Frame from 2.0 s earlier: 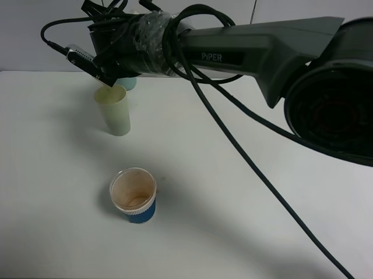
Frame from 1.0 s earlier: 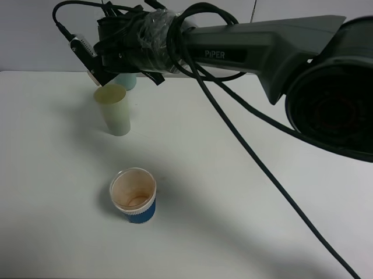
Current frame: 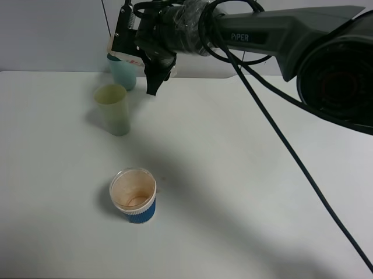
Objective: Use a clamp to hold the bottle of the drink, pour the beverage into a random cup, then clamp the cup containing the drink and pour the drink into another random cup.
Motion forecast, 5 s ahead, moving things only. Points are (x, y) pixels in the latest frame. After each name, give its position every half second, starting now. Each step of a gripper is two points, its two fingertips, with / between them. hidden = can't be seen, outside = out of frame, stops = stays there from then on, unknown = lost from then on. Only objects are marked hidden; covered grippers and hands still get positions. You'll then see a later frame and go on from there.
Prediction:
clear plastic drink bottle: (142, 58) (145, 57) (148, 56) (145, 50) (143, 45) (156, 49) (186, 56) (207, 45) (211, 53) (210, 69) (219, 63)
right gripper: (150, 66)/(153, 55) (150, 67)/(156, 56) (150, 68)/(159, 57) (146, 63)/(157, 54) (144, 59)/(155, 51) (157, 65)/(169, 57) (185, 77)/(198, 67) (199, 67)/(214, 58) (200, 73)/(216, 64) (200, 86)/(216, 79) (207, 80)/(223, 73)

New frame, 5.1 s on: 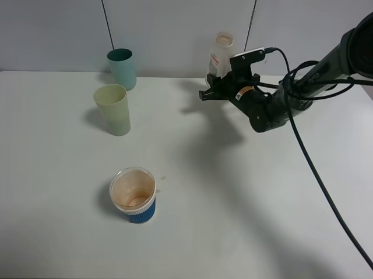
clear plastic drink bottle: (220, 62) (216, 70) stops
right gripper: (208, 78)/(224, 71) (205, 86)/(221, 79) (205, 87)/(220, 80) (204, 87)/(221, 80) (201, 88)/(225, 79) (201, 82)/(228, 72) (202, 73)/(230, 63) (205, 54)/(231, 45) (210, 19)/(236, 10) outside outside

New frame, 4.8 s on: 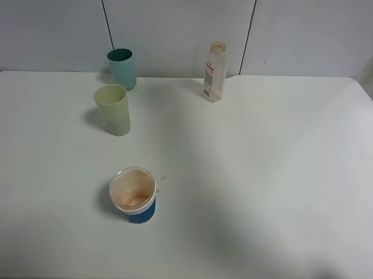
right gripper: outside outside (303, 8)/(350, 0) (356, 60)/(372, 47) outside outside outside outside outside outside outside

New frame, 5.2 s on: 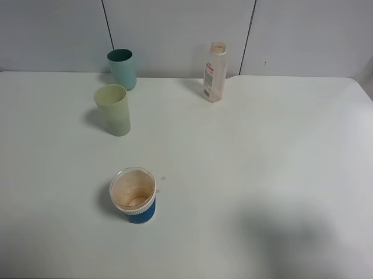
left gripper: outside outside outside outside outside (31, 61)/(0, 60) (51, 78)/(4, 76) (74, 105)/(27, 99) (94, 121)/(54, 112) (104, 129)/(67, 119) (111, 130)/(76, 118)

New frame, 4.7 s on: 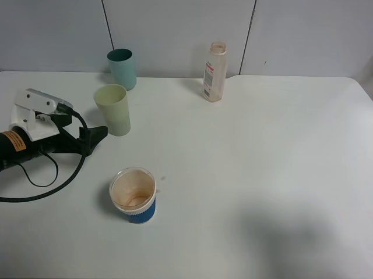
pale green cup: (114, 110) (114, 110) (114, 110) (114, 110) (114, 110) (114, 110) (115, 109) (115, 106) (82, 83) (69, 69) (59, 58)
left gripper: (107, 131)/(72, 119) (113, 130)/(80, 118) (123, 130)/(90, 117) (135, 128)/(103, 115) (139, 123)/(107, 110) (142, 121)/(109, 109) (140, 120)/(112, 109) (135, 118)/(111, 109) (102, 96)/(77, 89) (88, 84)/(62, 77) (75, 75)/(50, 67)

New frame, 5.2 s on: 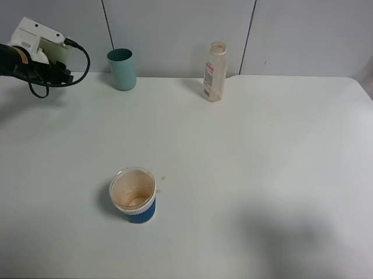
pale green cup: (55, 54) (68, 45) (82, 40) (82, 38) (84, 41) (86, 42) (87, 43) (91, 43) (95, 44) stops
left gripper: (71, 72)/(47, 63) (81, 63)/(59, 53) (94, 58)/(73, 48) (92, 56)/(72, 47) (91, 60)/(73, 49) (92, 60)/(75, 49) (92, 61)/(76, 49) (94, 61)/(79, 49) (97, 61)/(83, 49) stops

